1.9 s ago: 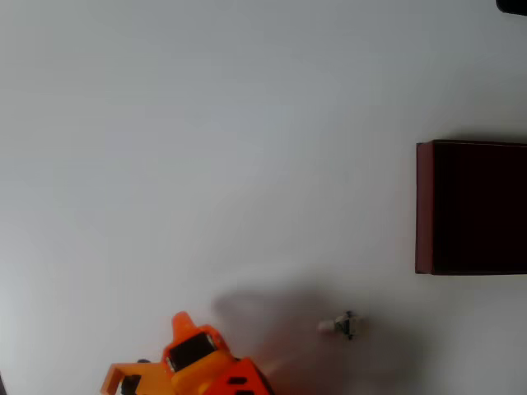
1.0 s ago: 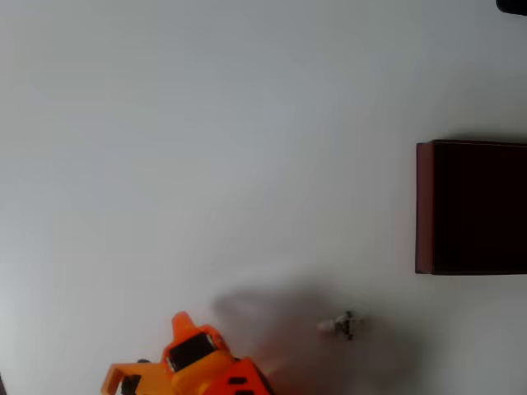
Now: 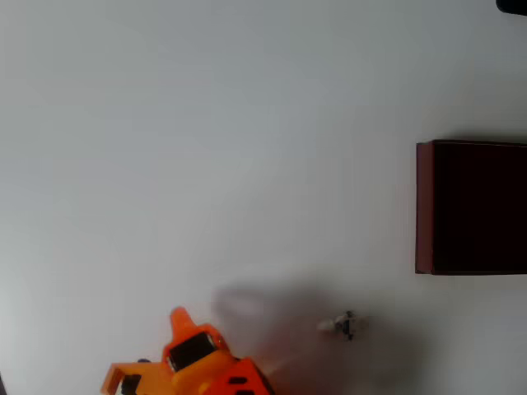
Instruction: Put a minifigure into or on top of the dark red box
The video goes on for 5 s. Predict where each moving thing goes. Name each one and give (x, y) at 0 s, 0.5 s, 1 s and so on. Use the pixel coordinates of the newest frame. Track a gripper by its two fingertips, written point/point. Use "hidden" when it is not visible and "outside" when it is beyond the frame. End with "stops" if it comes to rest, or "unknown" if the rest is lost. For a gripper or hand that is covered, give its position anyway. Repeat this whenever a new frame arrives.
gripper: (185, 317)/(182, 313) (180, 310)/(168, 284) (176, 291)/(153, 244) (282, 268)/(274, 203) (363, 271)/(371, 203) (370, 288)/(374, 210) (382, 332)/(394, 255) (392, 349)/(421, 281) (392, 349)/(427, 284) (379, 341)/(398, 272) (377, 327)/(383, 260)

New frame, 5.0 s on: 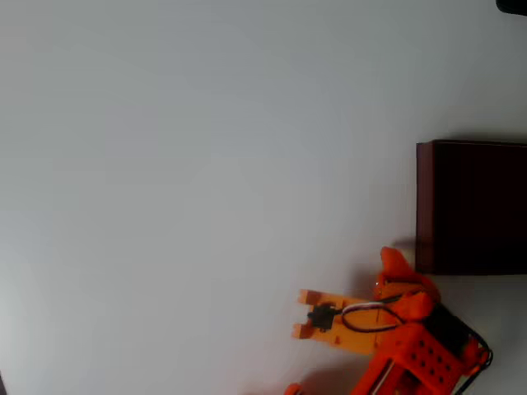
white minifigure: hidden (345, 325) hidden (345, 325) hidden hidden hidden hidden hidden (328, 342) hidden
gripper: (377, 327)/(383, 260) (365, 330)/(377, 294) (364, 334)/(371, 289) (367, 352)/(365, 269) (362, 359)/(359, 273) (360, 348)/(355, 273) (363, 339)/(362, 283) (353, 355)/(353, 319) (347, 364)/(346, 345) (345, 367)/(345, 355) (359, 357)/(370, 327)

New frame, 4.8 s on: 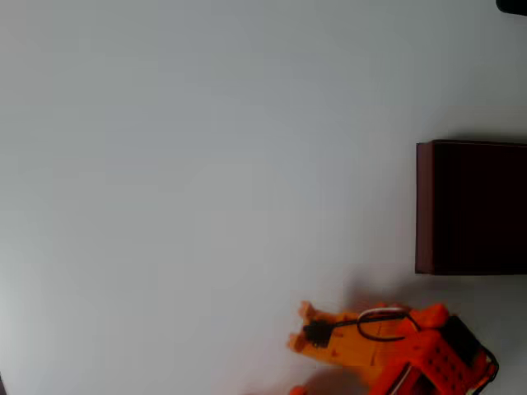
gripper: (353, 361)/(360, 329) (374, 360)/(389, 334) (419, 326)/(450, 303) (355, 355)/(371, 373) (335, 320)/(339, 357) (334, 328)/(334, 364) (331, 330)/(330, 367) (328, 327)/(323, 365) (324, 298)/(318, 335) (348, 288)/(343, 321) (363, 305)/(364, 340)

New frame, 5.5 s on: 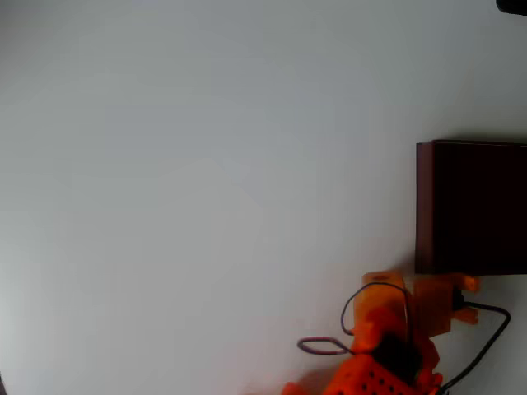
white minifigure: hidden hidden (369, 308) (366, 314) hidden hidden hidden (498, 249) stops
gripper: (374, 295)/(374, 330) (371, 301)/(373, 327) (367, 306)/(369, 326) (367, 307)/(367, 312) (382, 321)/(384, 324) (447, 289)/(450, 291) (468, 216)/(471, 218) (456, 198)/(507, 215) (322, 207)/(374, 182) (225, 233)/(230, 224) (223, 261)/(223, 261)

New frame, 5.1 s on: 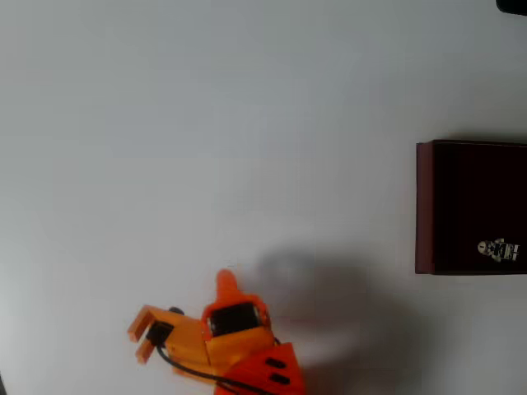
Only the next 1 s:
gripper: (225, 270)/(225, 270) (226, 302)/(226, 302) (225, 302)/(225, 302)

